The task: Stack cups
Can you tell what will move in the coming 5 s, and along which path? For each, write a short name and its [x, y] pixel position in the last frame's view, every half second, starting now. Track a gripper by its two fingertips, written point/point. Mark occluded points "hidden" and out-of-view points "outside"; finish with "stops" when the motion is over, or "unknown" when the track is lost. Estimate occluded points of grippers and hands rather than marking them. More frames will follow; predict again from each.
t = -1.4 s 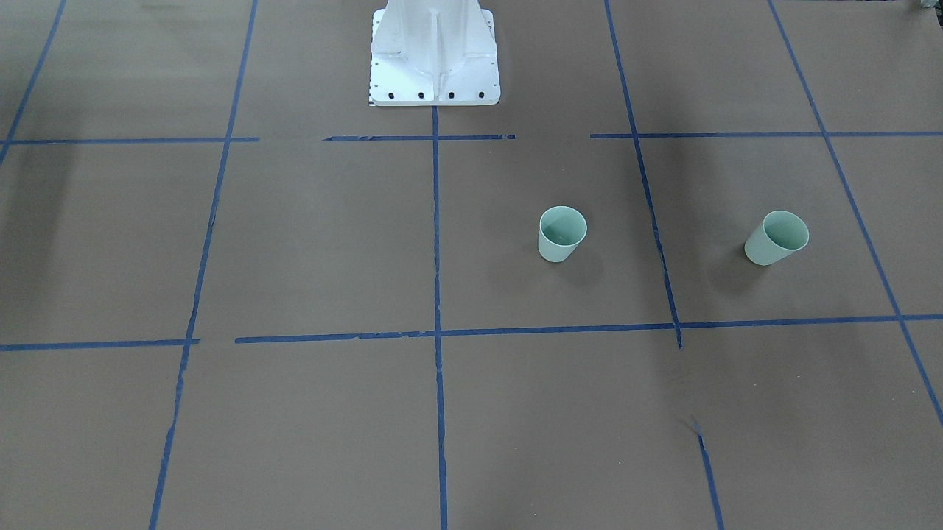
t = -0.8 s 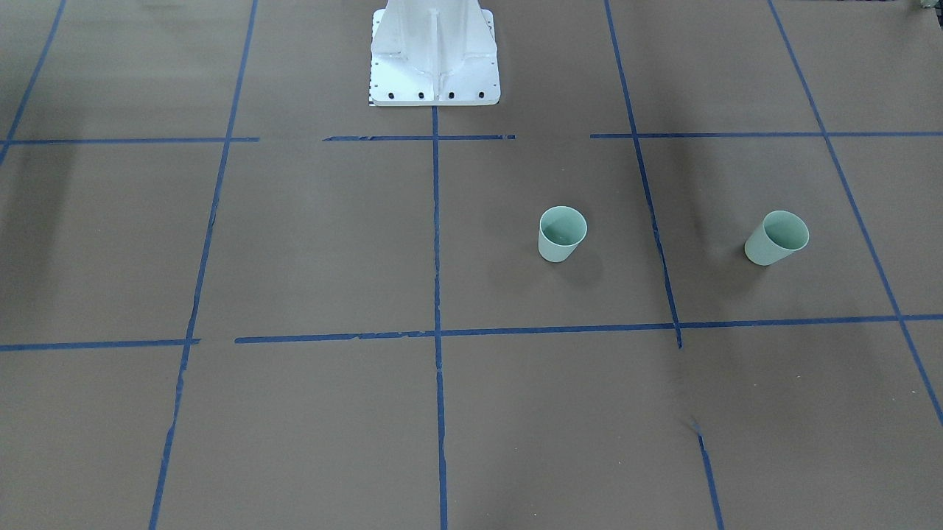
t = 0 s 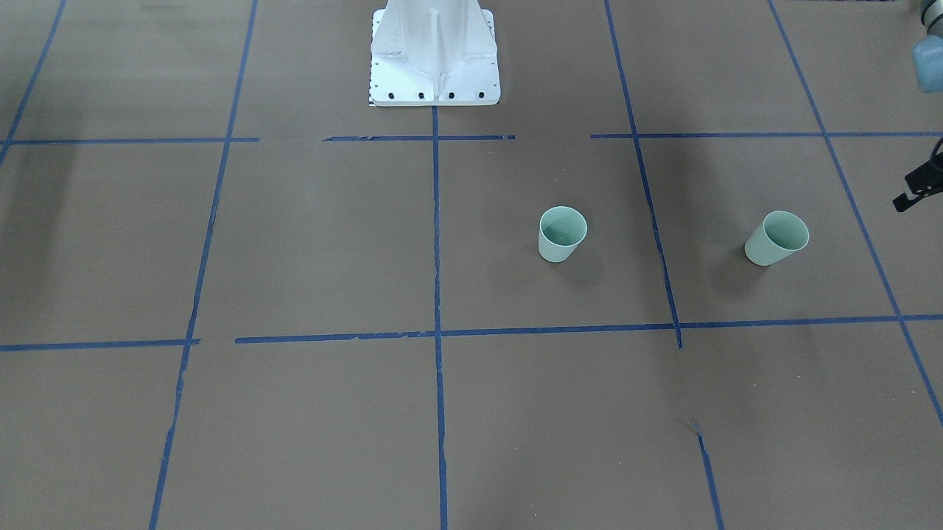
mint green cup: [776, 237] [776, 237] [776, 237] [776, 237] [777, 237] [778, 237] [762, 225] [718, 227] [645, 229] [589, 224] [573, 219]
robot's left gripper: outside/[895, 209] [892, 234]/[843, 234] [853, 238]/[806, 239] [835, 237]/[789, 237] [817, 238]/[782, 237] [795, 237]/[793, 237] [785, 231]/[783, 231] [751, 224]/[749, 224] [660, 229]/[658, 229] [603, 220]/[601, 220] [594, 215]/[593, 215]

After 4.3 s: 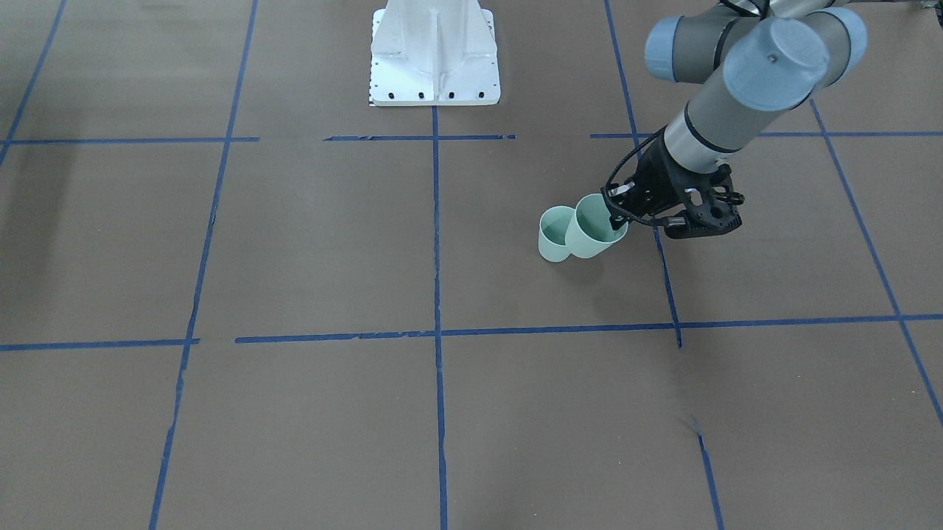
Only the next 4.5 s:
mint green cup: [595, 225] [579, 221] [570, 231] stops
robot's left gripper: [617, 224]/[615, 224] [595, 216]/[593, 216] [597, 216]/[591, 217] [616, 210]/[571, 214] [655, 212]/[603, 214] [866, 232]/[805, 226] outside outside outside outside

